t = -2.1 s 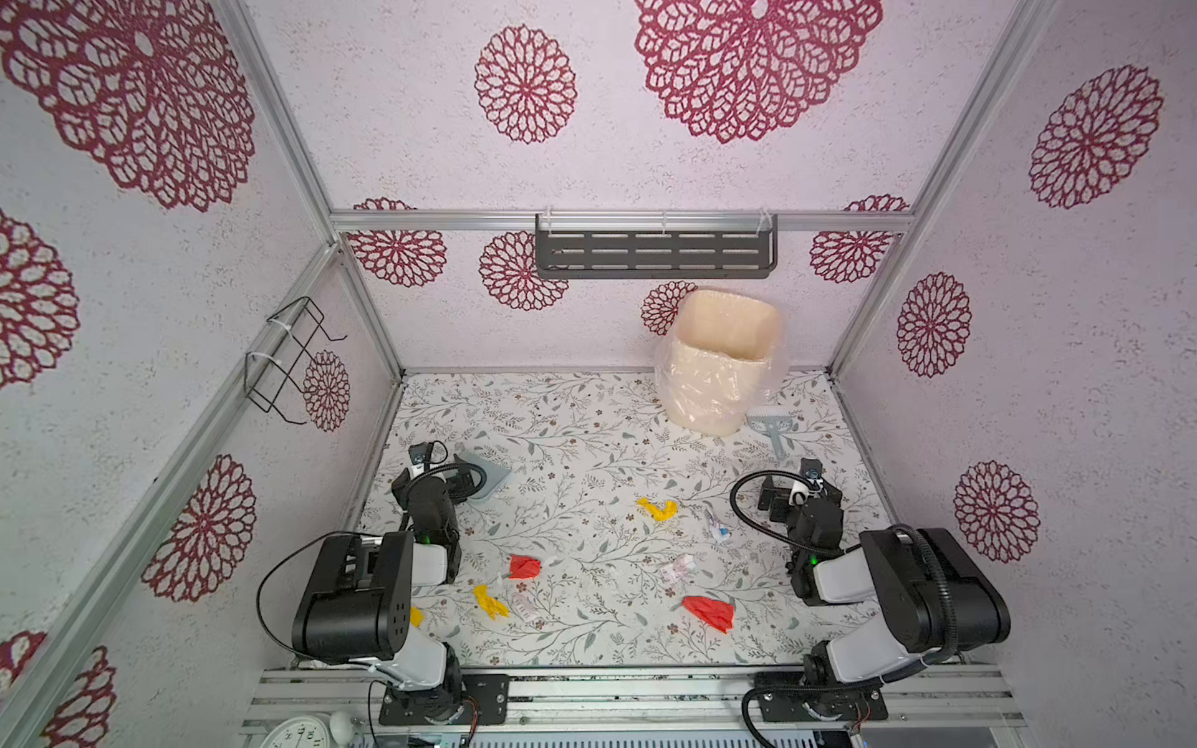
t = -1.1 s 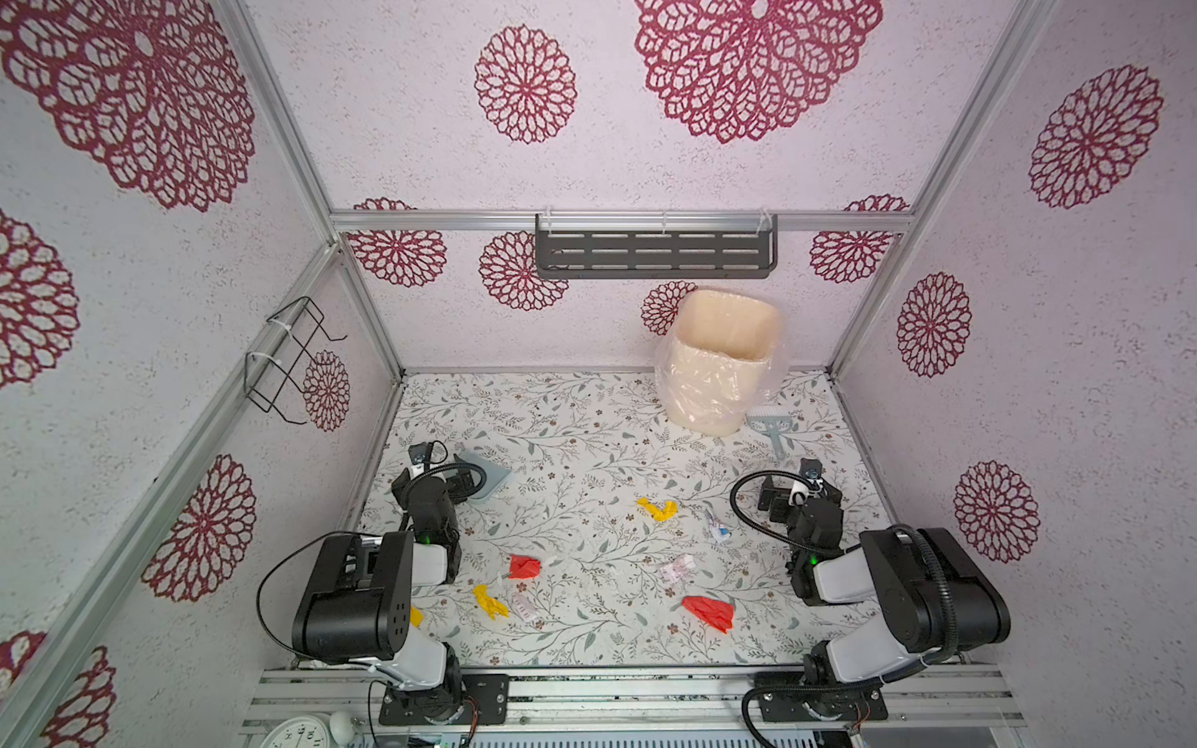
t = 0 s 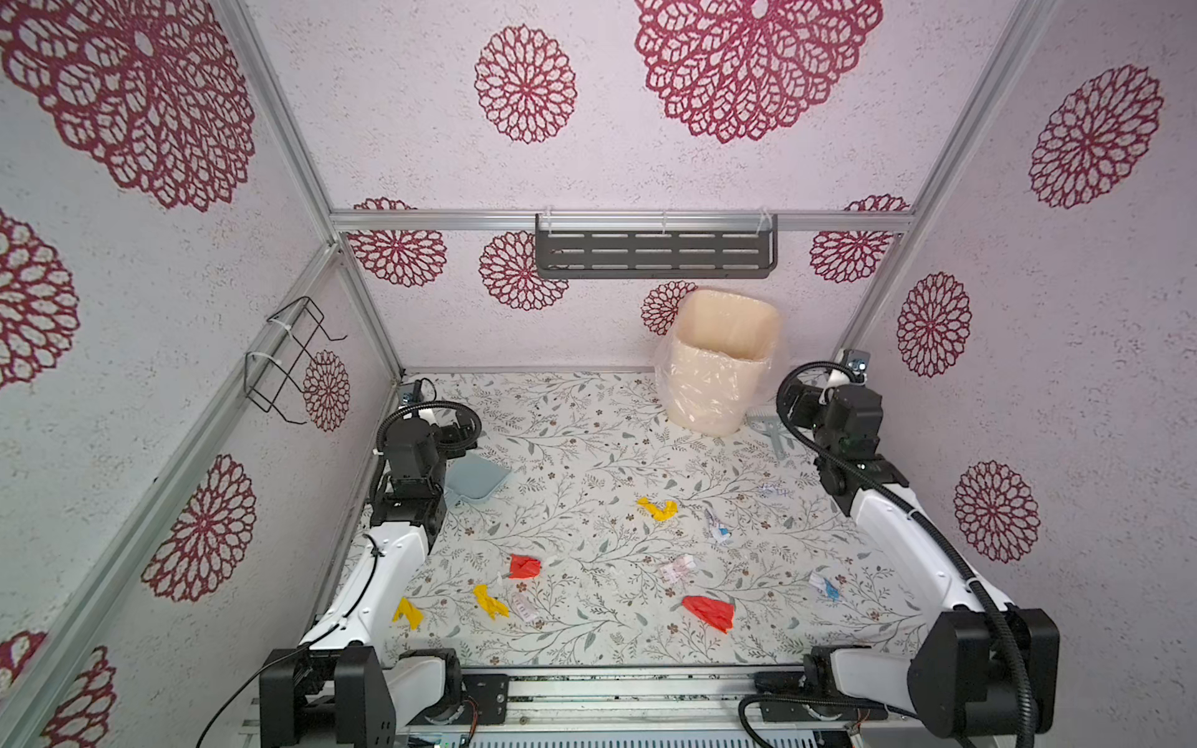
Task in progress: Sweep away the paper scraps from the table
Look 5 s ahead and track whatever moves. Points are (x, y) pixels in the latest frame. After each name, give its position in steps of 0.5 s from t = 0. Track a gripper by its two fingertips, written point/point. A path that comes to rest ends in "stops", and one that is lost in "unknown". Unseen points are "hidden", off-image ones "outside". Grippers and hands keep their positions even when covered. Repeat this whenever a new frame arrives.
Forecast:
cream bin with plastic liner: (720, 361) (720, 361) (718, 361) (705, 365) (670, 377) (619, 398) (582, 417) stops
robot's left gripper: (409, 418)/(461, 408) (435, 430)/(484, 424) (438, 434)/(487, 428) (438, 437)/(487, 430) (435, 440)/(484, 433) (428, 449)/(479, 442) (426, 456)/(478, 449) (426, 458)/(477, 450) (432, 463)/(483, 454) (446, 473)/(496, 465) (448, 475)/(498, 467)
robot's right gripper: (793, 379)/(846, 392) (766, 318)/(805, 332) (760, 342)/(782, 351) (753, 345)/(762, 349) (707, 348)/(715, 350) (652, 365)/(660, 365) (617, 381)/(625, 380) (613, 388)/(642, 387) (638, 361)/(677, 361) (739, 396)/(781, 404) (757, 421)/(792, 427)

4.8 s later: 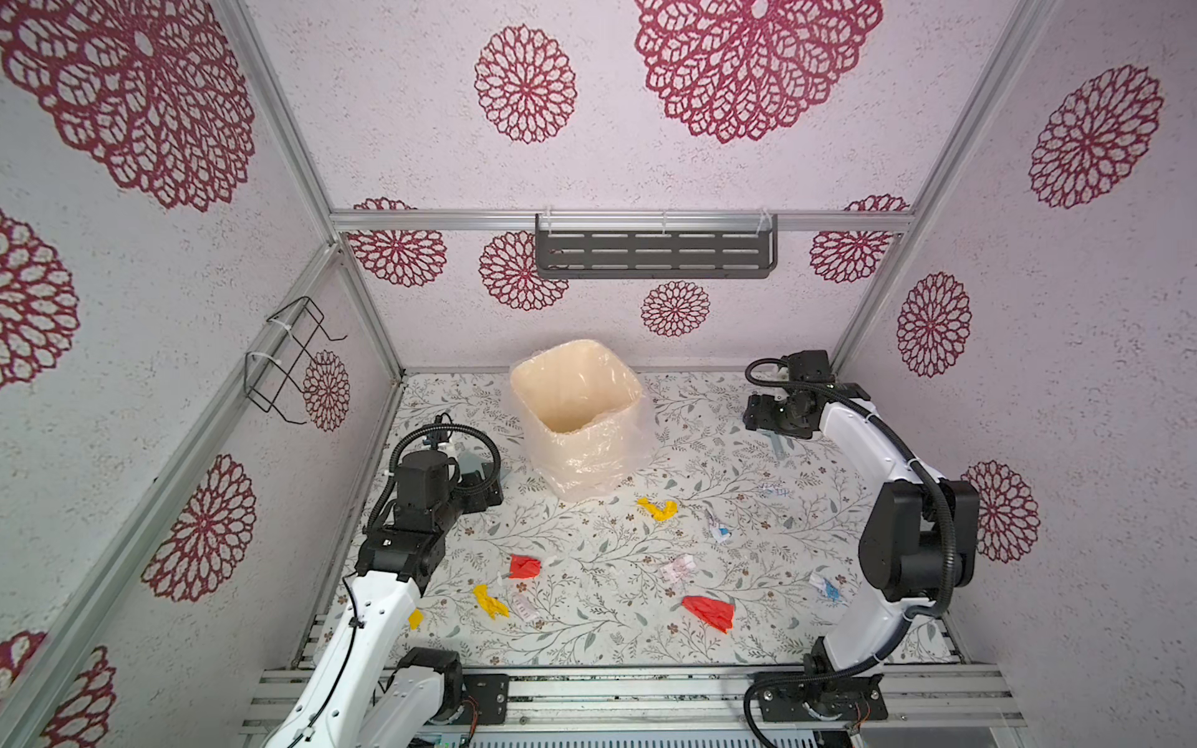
light blue hand brush: (771, 428) (771, 428) (771, 428) (771, 428) (771, 428) (774, 421) (774, 397) (732, 375) (679, 371) (647, 371) (631, 370)
robot's left gripper: (447, 475)/(497, 467) (449, 477)/(498, 468) (450, 477)/(499, 469) (450, 478)/(500, 470) (451, 479)/(500, 471) (451, 479)/(500, 471) (457, 461)/(508, 455) (526, 419)/(575, 419) (587, 397)/(625, 392) (614, 386)/(635, 381) (627, 381)/(630, 380)
robot's right gripper: (748, 417)/(784, 424) (764, 434)/(794, 439) (767, 439)/(789, 443) (772, 442)/(787, 444) (776, 442)/(783, 443) (776, 443)/(783, 444) (784, 420)/(792, 421) (732, 408)/(740, 408) (683, 418)/(691, 417) (648, 417)/(656, 415) (640, 420)/(648, 417)

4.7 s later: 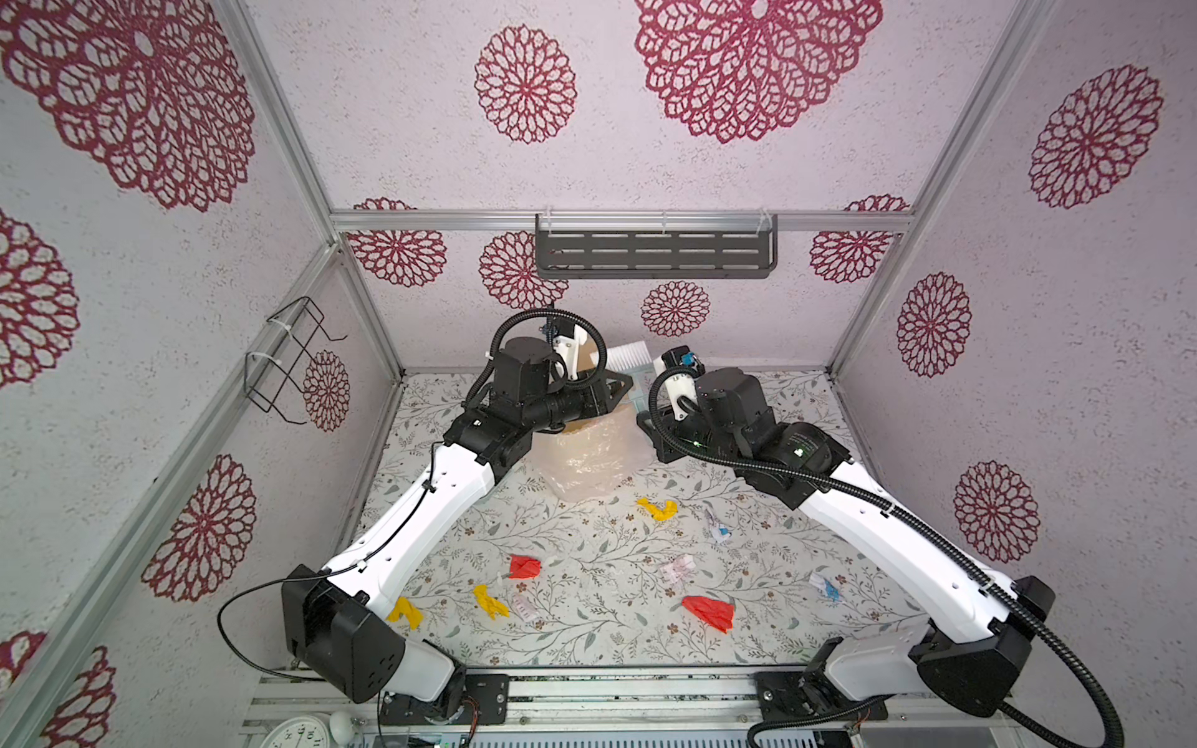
light blue hand brush: (636, 370) (626, 369) (621, 363) (626, 347) (628, 345) (628, 344) (628, 344) (648, 327) (709, 328) (744, 347) (750, 363)
robot's left gripper: (620, 384)/(632, 381) (623, 380)/(627, 379) (615, 370)/(618, 369) (626, 355)/(628, 354) (631, 357)/(633, 356) (631, 357)/(634, 355) (630, 359)/(635, 355) (604, 371)/(630, 358) (461, 439)/(502, 411) (413, 517)/(455, 486) (418, 516)/(463, 495)
robot's right gripper: (641, 419)/(649, 416) (631, 420)/(661, 410) (663, 414)/(679, 420) (673, 400)/(672, 405) (674, 397)/(672, 401) (674, 397)/(673, 399) (675, 396)/(675, 396) (690, 366)/(690, 367) (750, 371)/(751, 372) (780, 401)/(782, 402) (784, 406)/(786, 408)

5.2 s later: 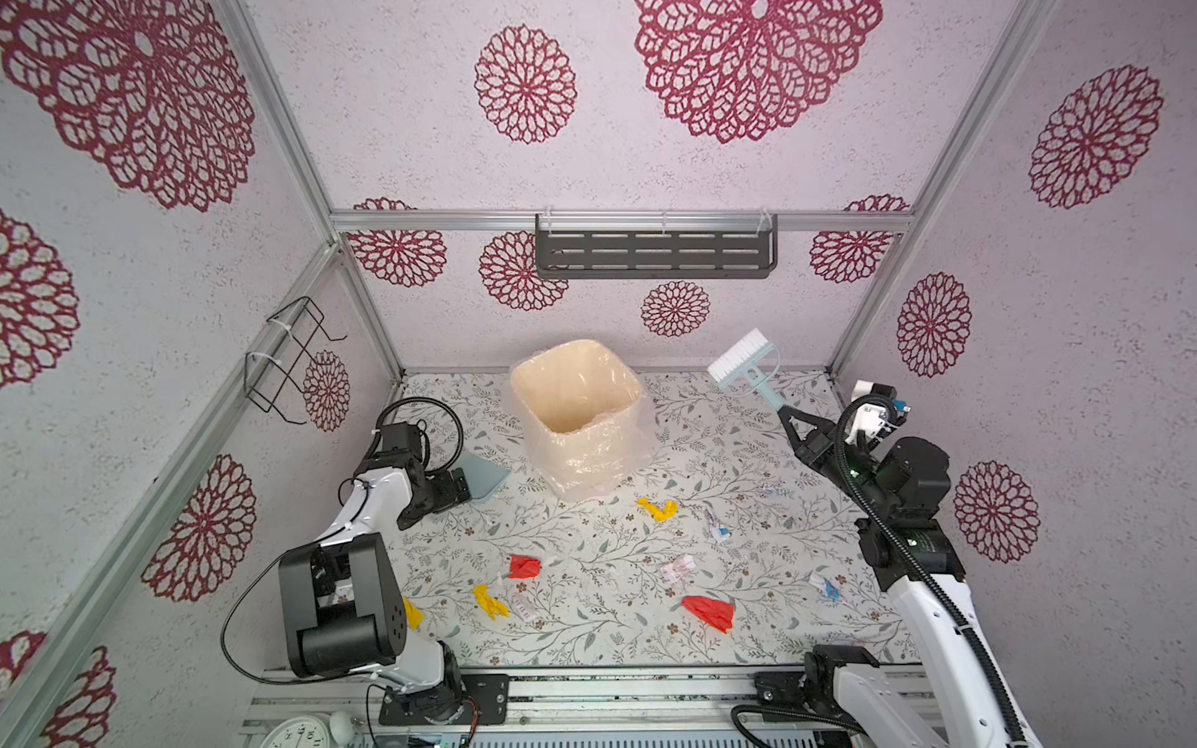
light blue dustpan: (473, 481) (473, 481) (473, 479) (473, 476) (473, 474) (473, 473) (473, 473) (473, 473) (473, 473) (473, 472) (465, 449)
robot's left gripper: (422, 515)/(466, 495) (436, 519)/(480, 501) (456, 525)/(499, 507) (458, 525)/(502, 508) (453, 520)/(492, 506) (468, 517)/(503, 504) (468, 525)/(497, 513) (472, 519)/(494, 509) (476, 517)/(491, 510) stops

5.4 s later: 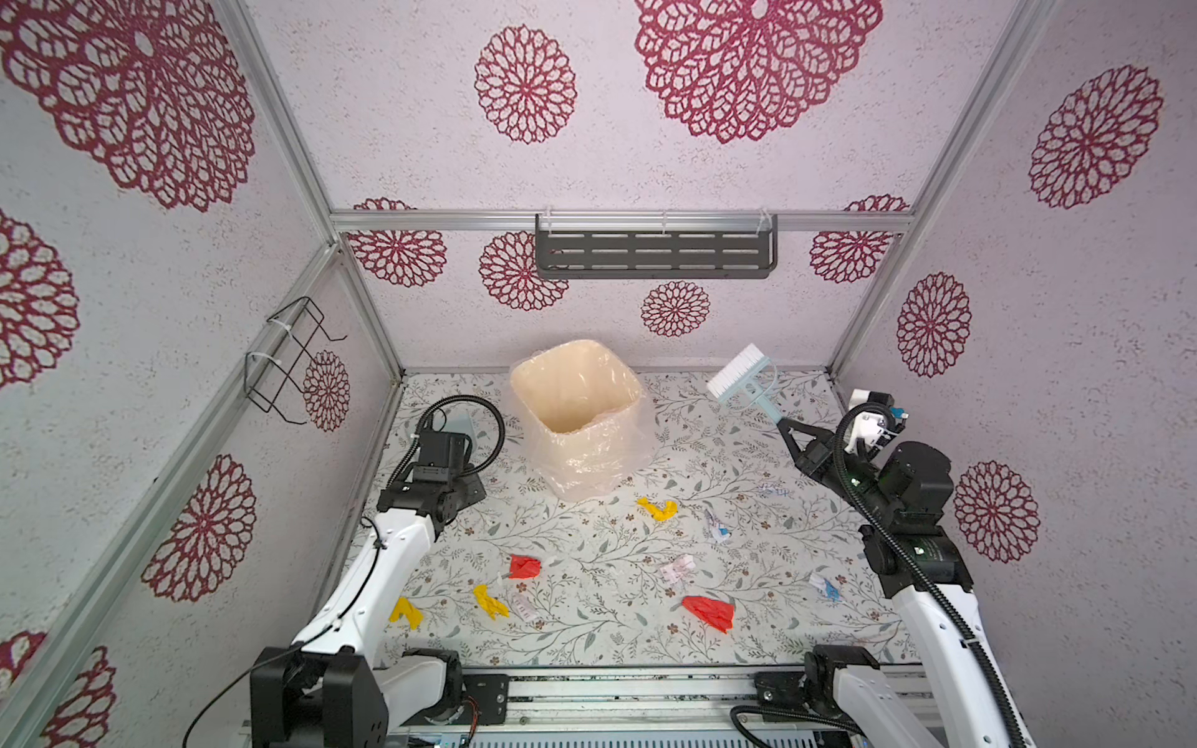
light blue hand brush: (744, 381) (744, 406) (752, 456) (761, 505) (769, 555) (765, 578) (756, 583) (748, 589) (732, 593) (707, 597) (709, 584)
light blue dustpan: (460, 432) (453, 374) (585, 415) (653, 539) (666, 591) (660, 613) stops
large red paper scrap: (709, 611) (709, 611) (709, 611) (709, 611) (709, 611) (709, 611) (709, 611) (709, 611) (698, 610) (670, 612) (654, 610)
robot's left gripper: (455, 491)/(465, 486) (456, 441)/(470, 439) (542, 473)/(555, 479) (597, 566)/(606, 576) (616, 615)/(624, 625) (605, 633)/(613, 643) (591, 637)/(598, 647) (598, 635)/(604, 646) stops
robot's right gripper: (782, 422)/(784, 423) (783, 436)/(786, 437) (790, 476)/(793, 477) (795, 520)/(798, 521) (801, 563)/(805, 564) (788, 582)/(793, 582) (779, 589)/(784, 590) (772, 592)/(776, 592) (753, 592)/(757, 592) (721, 597)/(725, 597) (720, 595)/(724, 595)

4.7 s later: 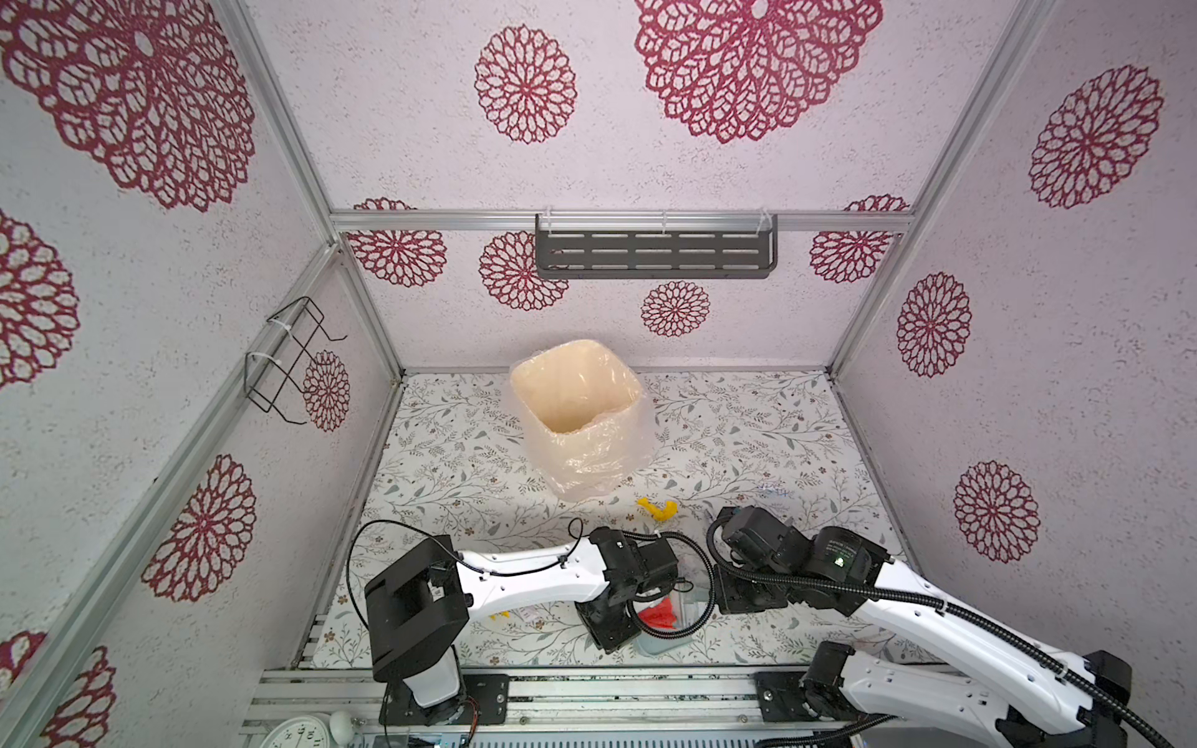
light blue hand brush: (696, 598) (718, 574) (717, 549) (724, 533) (728, 524) stops
light blue dustpan: (656, 623) (655, 610) (652, 592) (639, 536) (612, 470) (572, 415) (552, 388) (551, 383) (567, 380) (570, 367) (569, 348)
large red paper scrap: (656, 613) (653, 608) (648, 584) (639, 526) (615, 462) (573, 411) (554, 385) (555, 382) (572, 391) hidden (582, 423)
robot's left gripper: (603, 636)/(609, 646) (604, 629)/(611, 639) (598, 615)/(606, 624) (590, 573)/(599, 582) (571, 506)/(583, 512) (532, 455)/(544, 459) (513, 422)/(524, 426) (510, 411)/(519, 418) (517, 392)/(521, 403) (519, 379)/(522, 390) (536, 375)/(544, 385)
robot's right gripper: (712, 597)/(716, 596) (730, 583)/(734, 583) (743, 553)/(747, 554) (755, 541)/(759, 542) (761, 535)/(765, 535) stops

